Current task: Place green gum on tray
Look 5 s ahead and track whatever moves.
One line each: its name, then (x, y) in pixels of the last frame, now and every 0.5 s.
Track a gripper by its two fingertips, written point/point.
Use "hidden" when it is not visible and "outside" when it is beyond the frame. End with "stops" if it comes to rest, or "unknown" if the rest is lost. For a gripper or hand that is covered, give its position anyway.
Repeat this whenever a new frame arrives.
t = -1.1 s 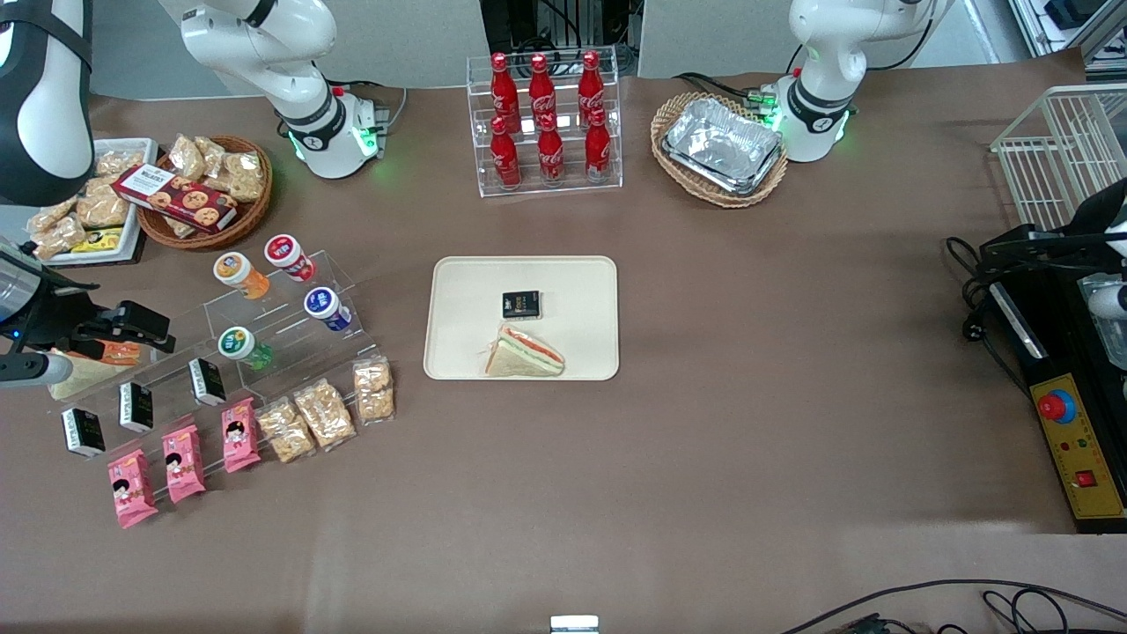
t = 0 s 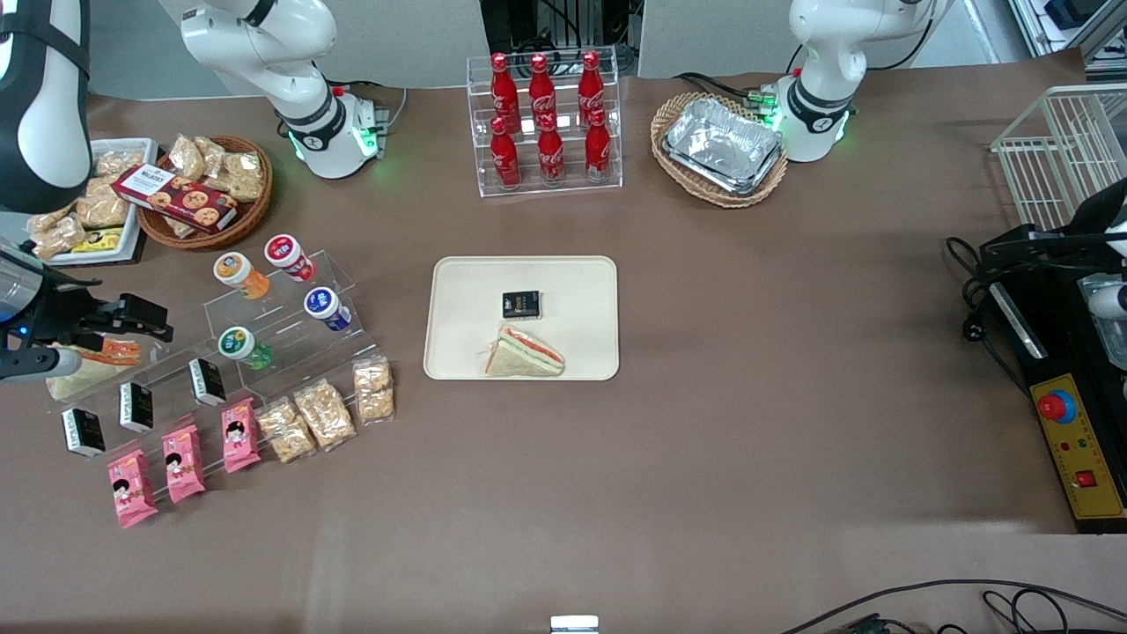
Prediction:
green gum bottle: (245, 347) (245, 347) (245, 347) (245, 347) (245, 347) (242, 350) (225, 337) (202, 305) (293, 271) (376, 268) (444, 278)
gripper: (107, 345)/(170, 336) (133, 363)/(192, 354) (181, 355)/(234, 345) (204, 352)/(254, 343) (217, 349)/(260, 342) (227, 351)/(257, 345) (194, 352)/(227, 346) (167, 304)/(206, 298) (278, 261)/(316, 262) (371, 263)/(404, 267) (423, 269)/(451, 274)

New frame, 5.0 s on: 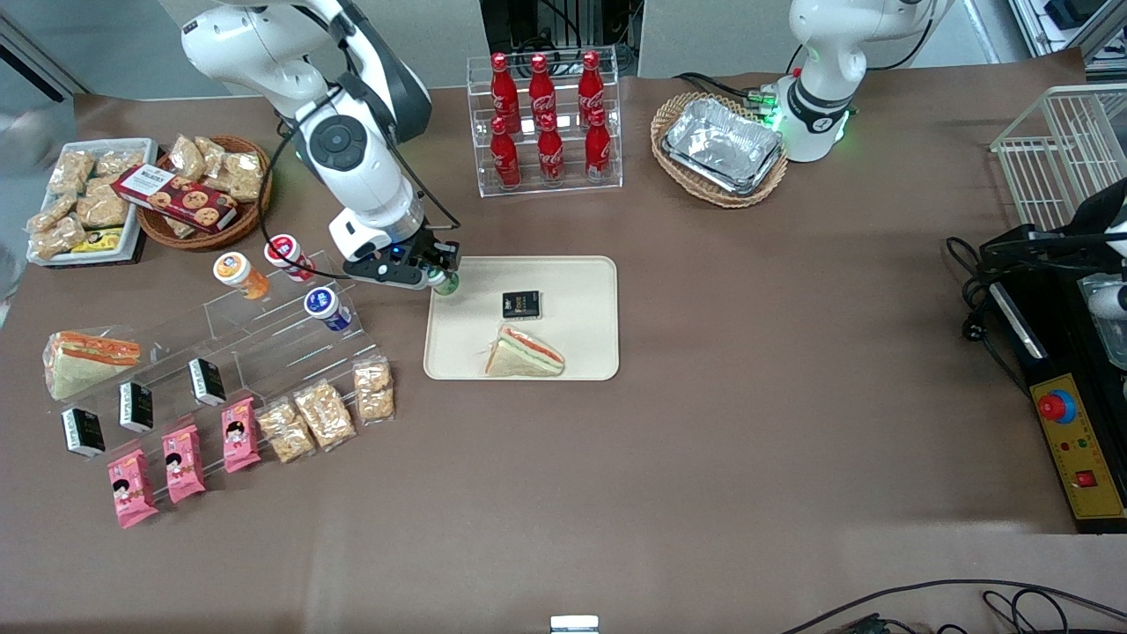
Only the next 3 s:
gripper: (422, 269)/(451, 273) (437, 269)/(464, 274) (435, 269)/(473, 276) (433, 272)/(474, 280) (429, 273)/(475, 283) (391, 257)/(448, 265) (249, 279)/(314, 276)

